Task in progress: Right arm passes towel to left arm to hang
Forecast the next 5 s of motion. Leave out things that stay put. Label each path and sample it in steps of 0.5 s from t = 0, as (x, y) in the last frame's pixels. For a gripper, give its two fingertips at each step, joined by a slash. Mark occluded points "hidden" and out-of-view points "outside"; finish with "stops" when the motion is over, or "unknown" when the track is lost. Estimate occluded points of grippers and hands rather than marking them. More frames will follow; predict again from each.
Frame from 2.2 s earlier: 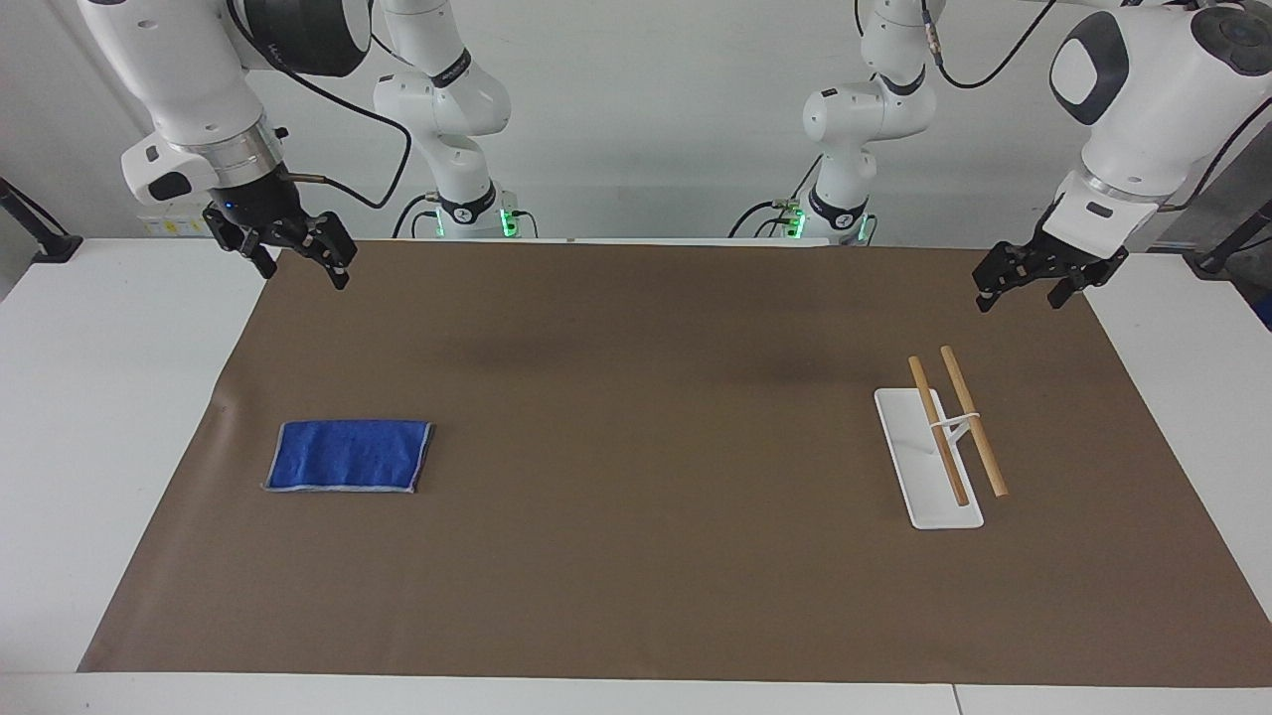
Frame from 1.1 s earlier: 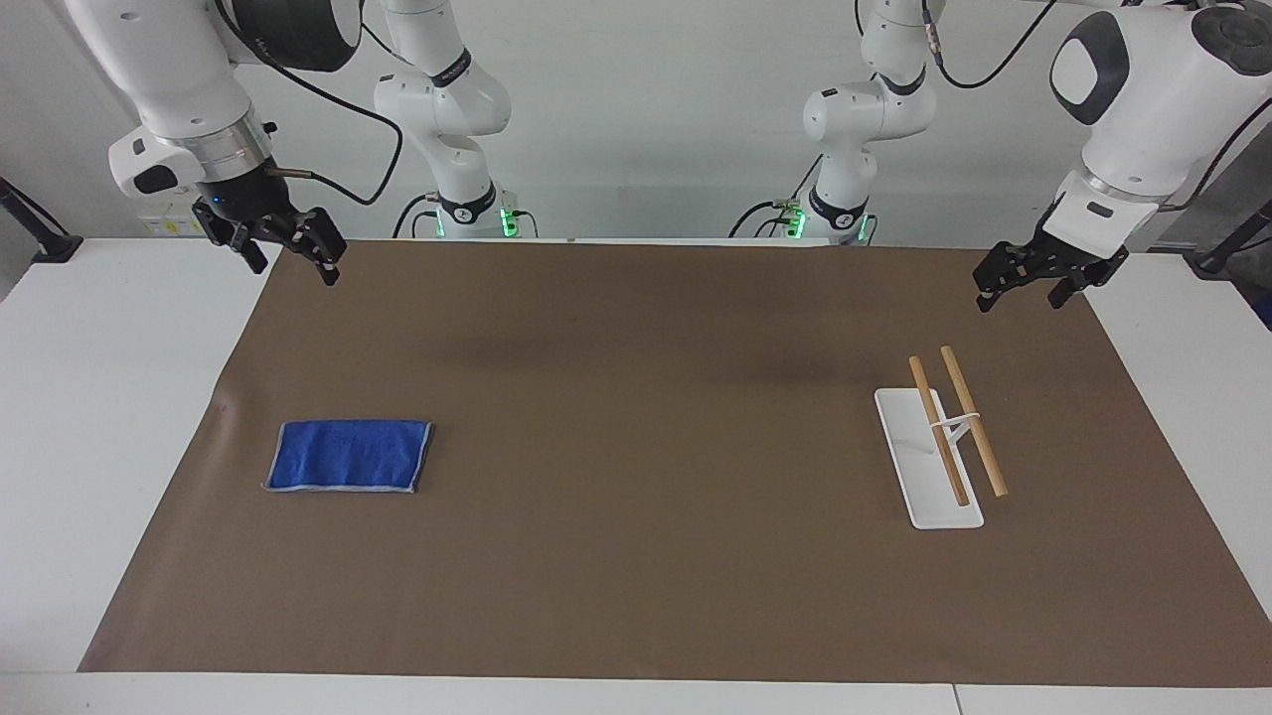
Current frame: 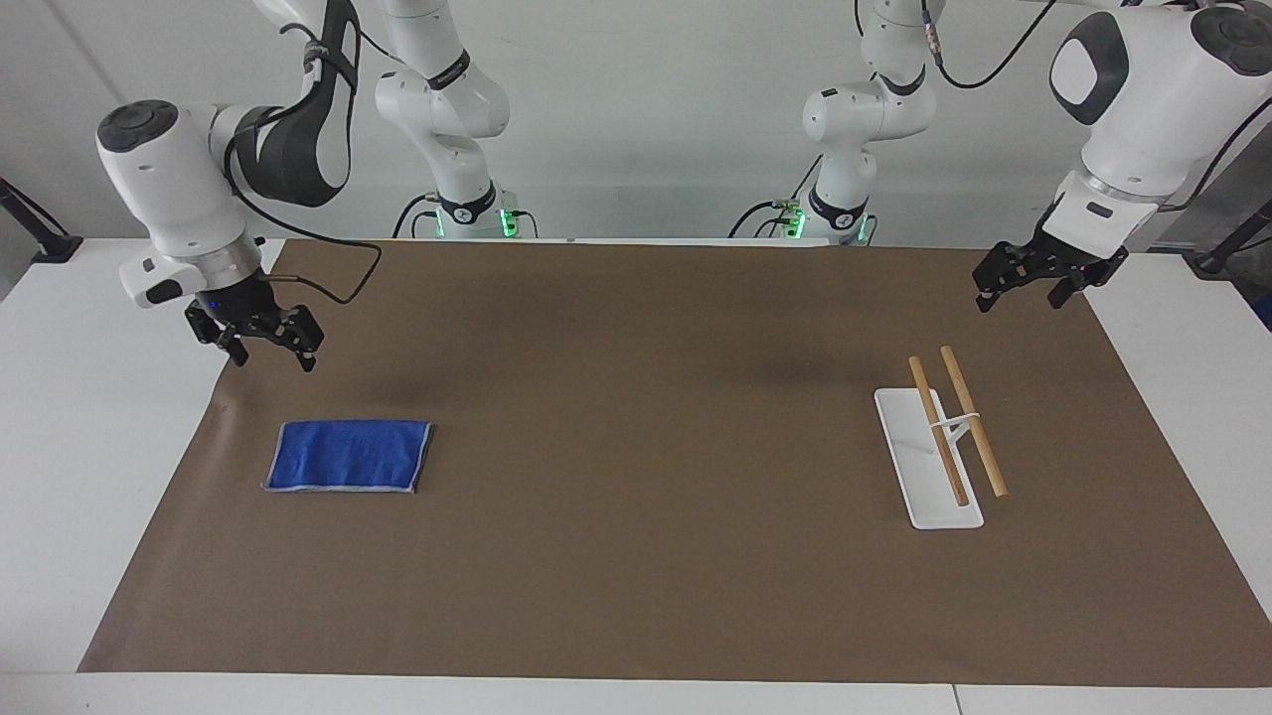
blue towel: (350, 455) (350, 455) (350, 455) (353, 456) (361, 459) (417, 459) (480, 453) (578, 427) (651, 403) (685, 395) (727, 384)
robot's left gripper: (986, 307)/(1053, 303) (986, 307)/(1053, 303) (986, 307)/(1053, 303) (986, 307)/(1053, 303) (986, 307)/(1053, 303) (986, 307)/(1053, 303) (984, 308)/(1050, 305) (967, 323)/(1014, 318) (946, 344)/(966, 324) (868, 348)/(866, 321) (823, 385)/(807, 355)
robot's right gripper: (246, 401)/(308, 403) (269, 440)/(327, 442) (286, 455)/(342, 454) (300, 458)/(333, 457) (325, 458)/(328, 458) (415, 440)/(418, 440) (520, 422)/(522, 422) (602, 396)/(604, 397) (657, 381)/(659, 381) (699, 378)/(701, 379) (725, 363)/(726, 364)

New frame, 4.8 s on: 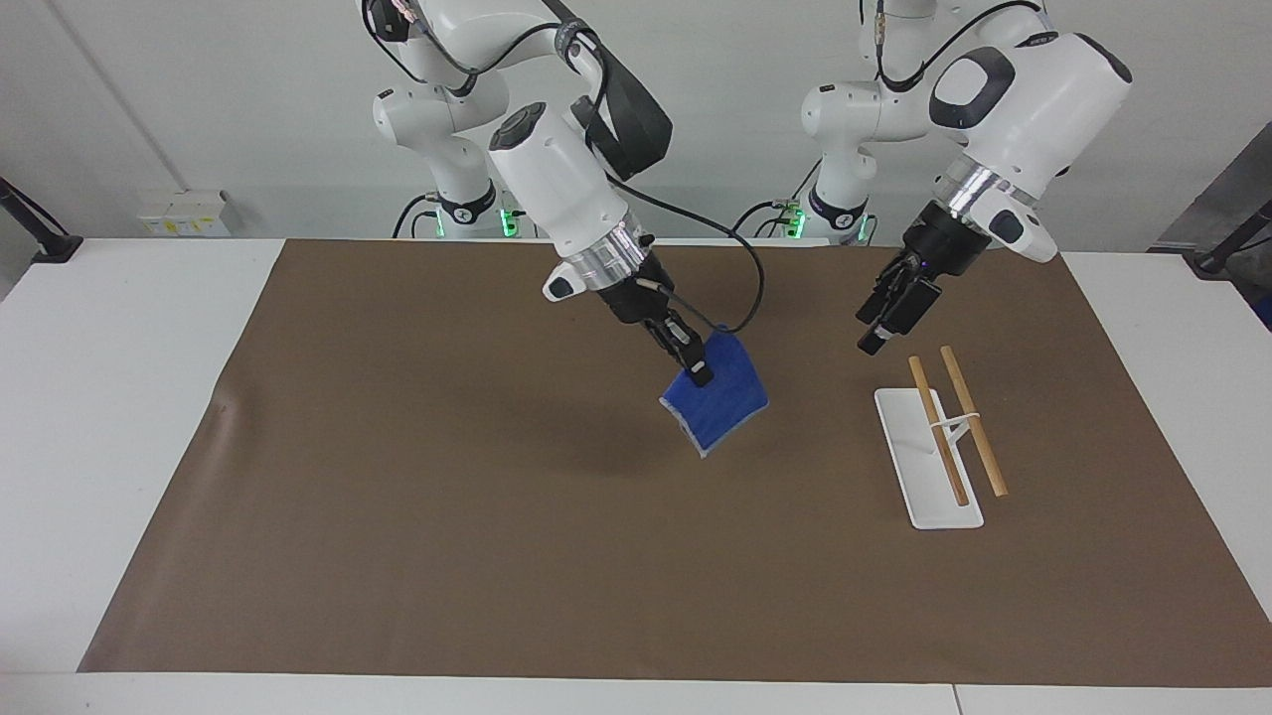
blue towel: (715, 391) (743, 374) (742, 373) (740, 373) (741, 372) (741, 373) (742, 374) (747, 379) (748, 380) (744, 377) (758, 392)
robot's left gripper: (855, 366)/(841, 336) (820, 416)/(800, 385) (804, 426)/(785, 396) (797, 425)/(782, 396) (813, 419)/(798, 379) (794, 403)/(781, 360) (802, 412)/(775, 369) (812, 424)/(788, 396) (789, 415)/(782, 404) (771, 405)/(770, 404) (778, 407)/(778, 407)

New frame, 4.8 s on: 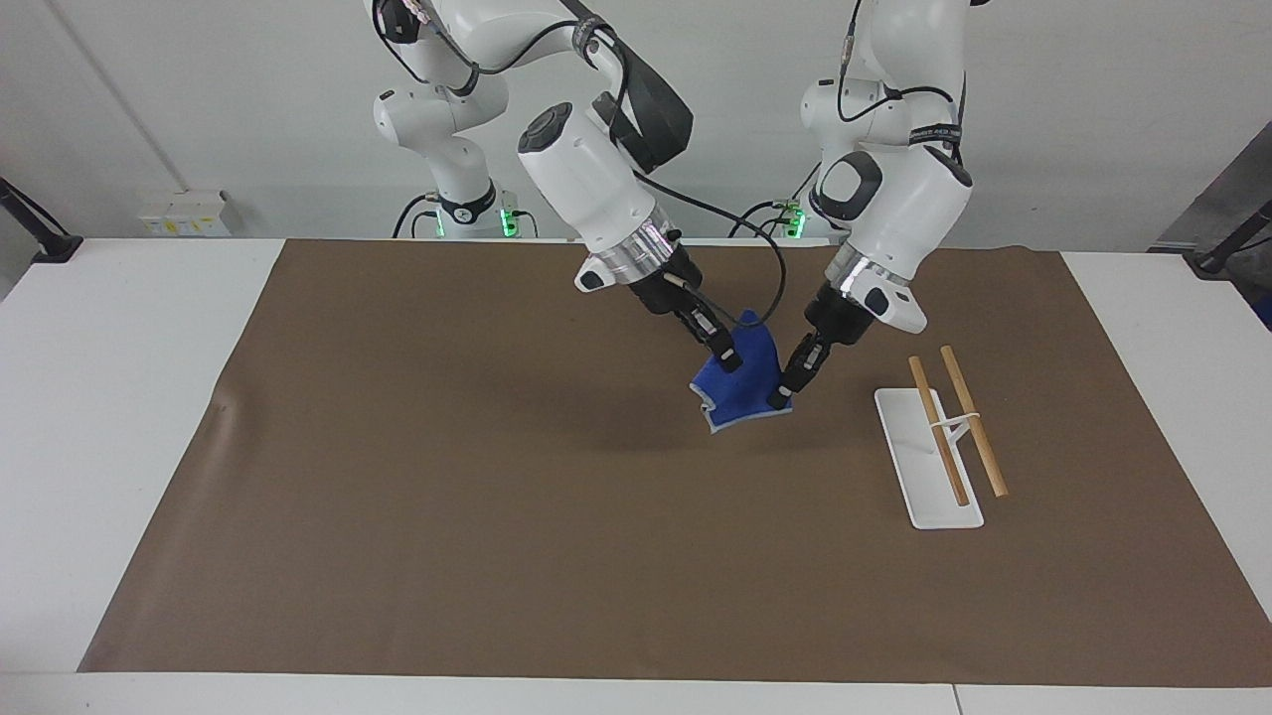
blue towel: (741, 377) (781, 413) (864, 432) (914, 450) (1011, 443) (996, 448) (978, 453) (966, 455) (976, 445) (972, 443) (964, 420)
robot's left gripper: (774, 406)/(774, 405) (784, 409)/(784, 409) (890, 435)/(890, 435) (1017, 441)/(1017, 441) (1103, 422)/(1102, 422) (1067, 440)/(1067, 440) (1053, 451)/(1053, 451) (1005, 449)/(1005, 449) (1037, 432)/(1037, 432) (1010, 412)/(1011, 412) (1020, 393)/(1020, 392)
robot's right gripper: (731, 361)/(734, 364) (715, 348)/(739, 371) (667, 350)/(701, 378) (579, 353)/(622, 378) (448, 349)/(498, 372) (369, 354)/(420, 374) (308, 350)/(370, 369) (300, 312)/(364, 331) (301, 288)/(366, 306) stops

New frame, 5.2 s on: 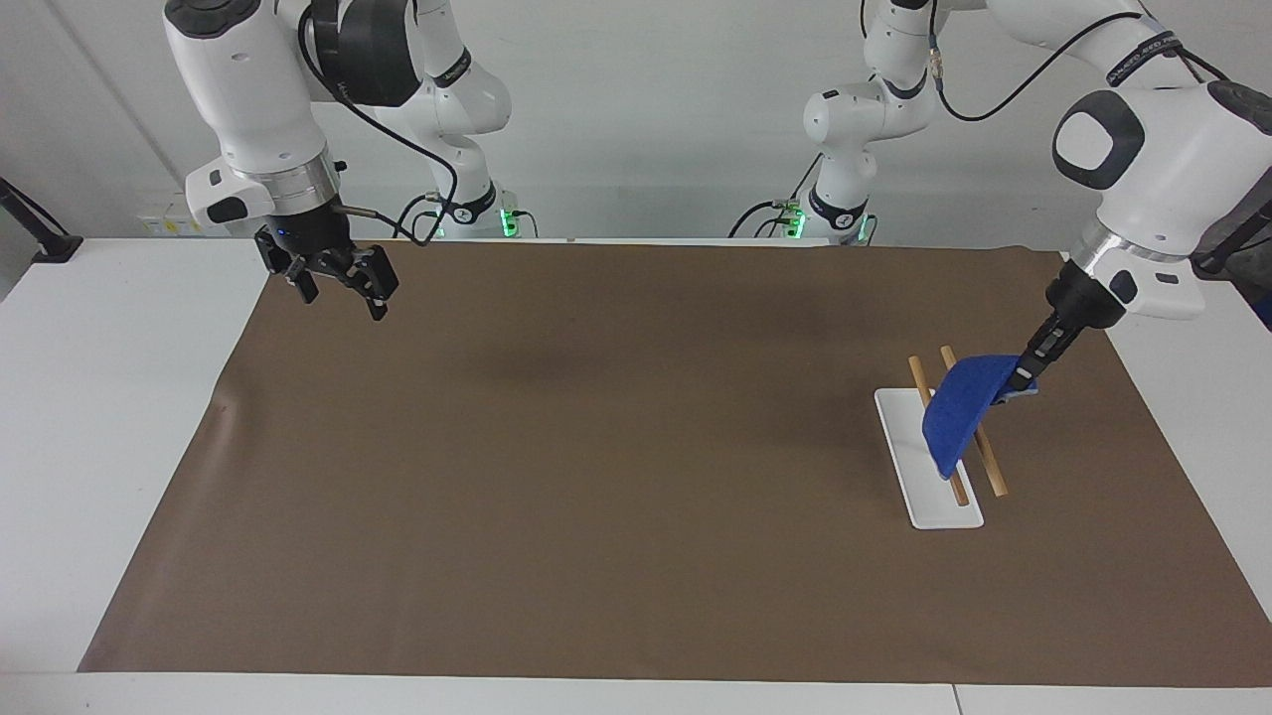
blue towel: (966, 405) (946, 397) (961, 411) (965, 415) (964, 420) (966, 423) (961, 423) (950, 427) stops
robot's left gripper: (1017, 386)/(1017, 385) (995, 381)/(996, 381) (1025, 401)/(1025, 400) (1041, 415)/(1041, 415) (1034, 429)/(1035, 428) (1043, 440)/(1044, 439) (1037, 449)/(1059, 429) (1061, 440)/(1086, 416) (1058, 410)/(1088, 387) (1015, 323)/(1060, 309) (996, 285)/(1048, 279)

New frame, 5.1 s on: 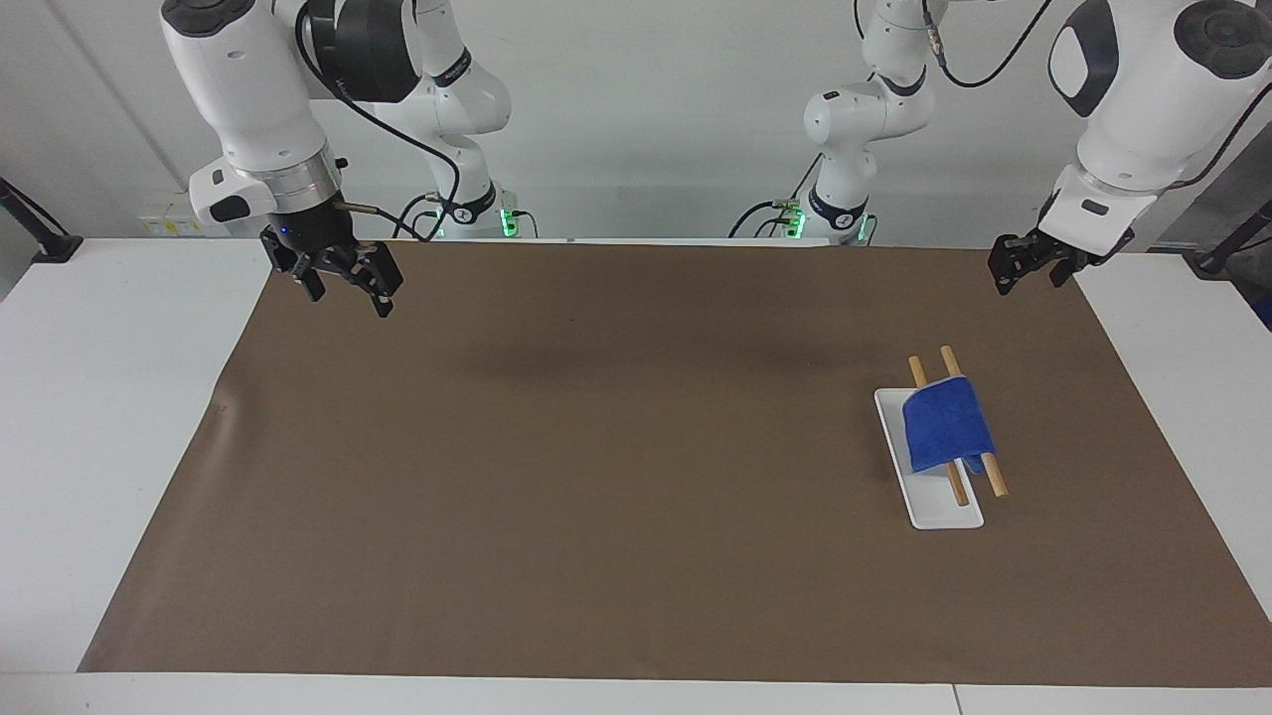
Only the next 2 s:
robot's left gripper: (991, 284)/(1043, 278) (966, 285)/(1016, 282) (965, 293)/(1031, 290) (970, 292)/(1036, 289) (976, 295)/(1044, 290)

